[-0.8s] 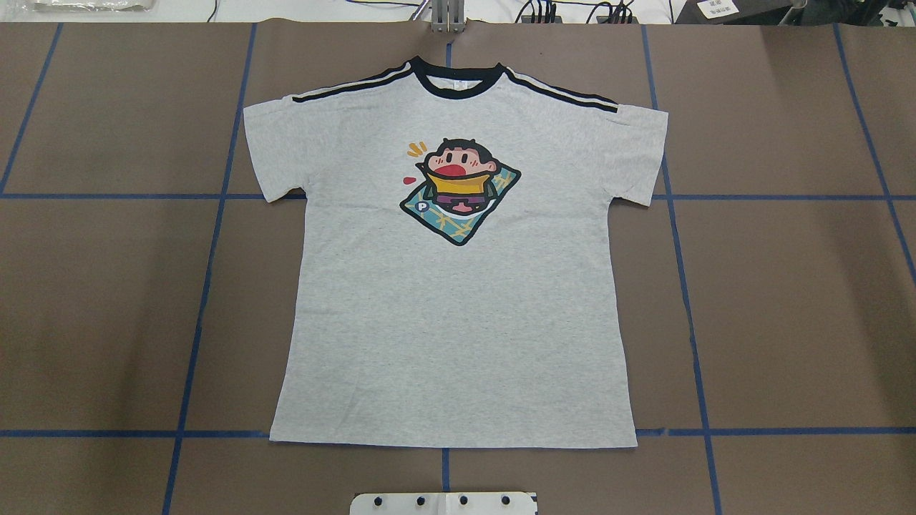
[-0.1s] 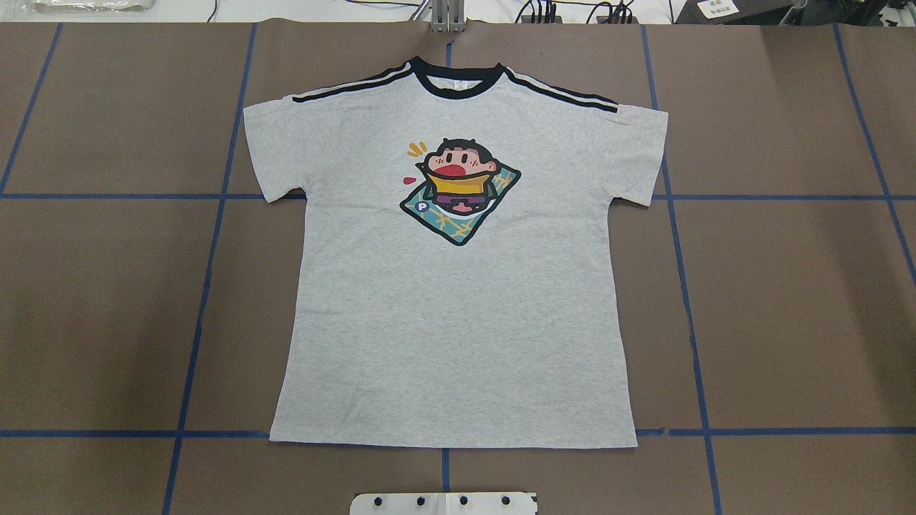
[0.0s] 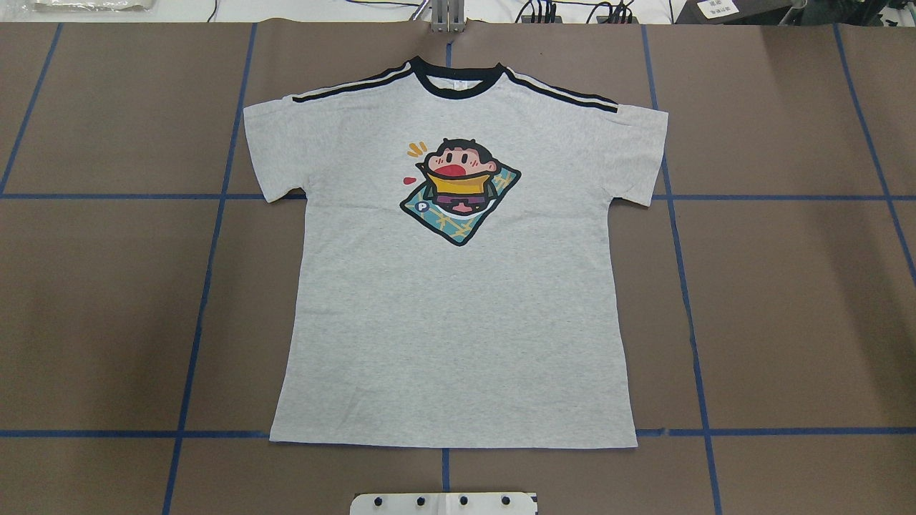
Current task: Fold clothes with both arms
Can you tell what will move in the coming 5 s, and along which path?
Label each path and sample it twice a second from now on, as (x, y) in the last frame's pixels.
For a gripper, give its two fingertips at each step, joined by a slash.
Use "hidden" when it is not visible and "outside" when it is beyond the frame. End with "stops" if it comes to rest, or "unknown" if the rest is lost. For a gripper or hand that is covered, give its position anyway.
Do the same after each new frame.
robot's right gripper: outside (899, 153)/outside (786, 132)/(832, 122) (686, 124)/(730, 119) (656, 118)/(698, 114) (652, 121)/(692, 113) (650, 120)/(682, 114) (651, 121)/(675, 116) (653, 120)/(666, 117) (653, 113)/(653, 113) (646, 107)/(647, 107)

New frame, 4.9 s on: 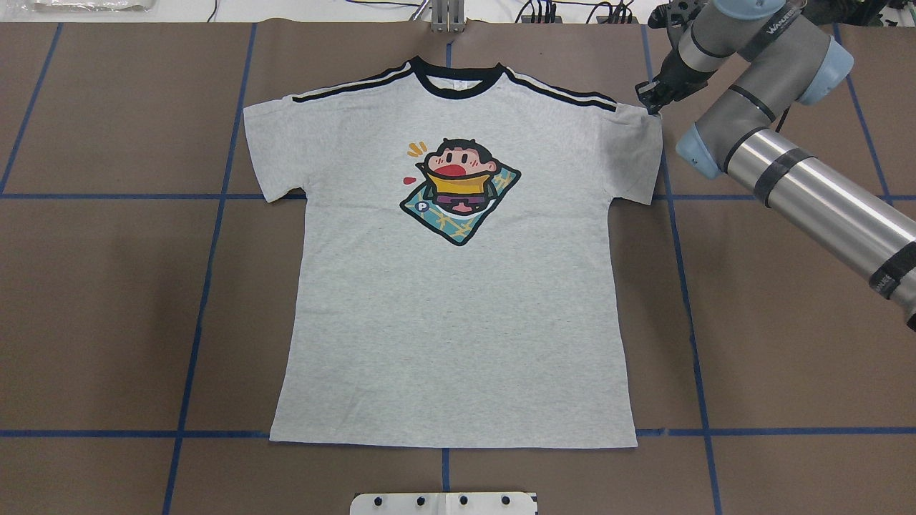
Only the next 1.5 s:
robot's right gripper: (647, 108)/(648, 108) (614, 94)/(614, 94) (548, 105)/(548, 105) (526, 106)/(527, 106)

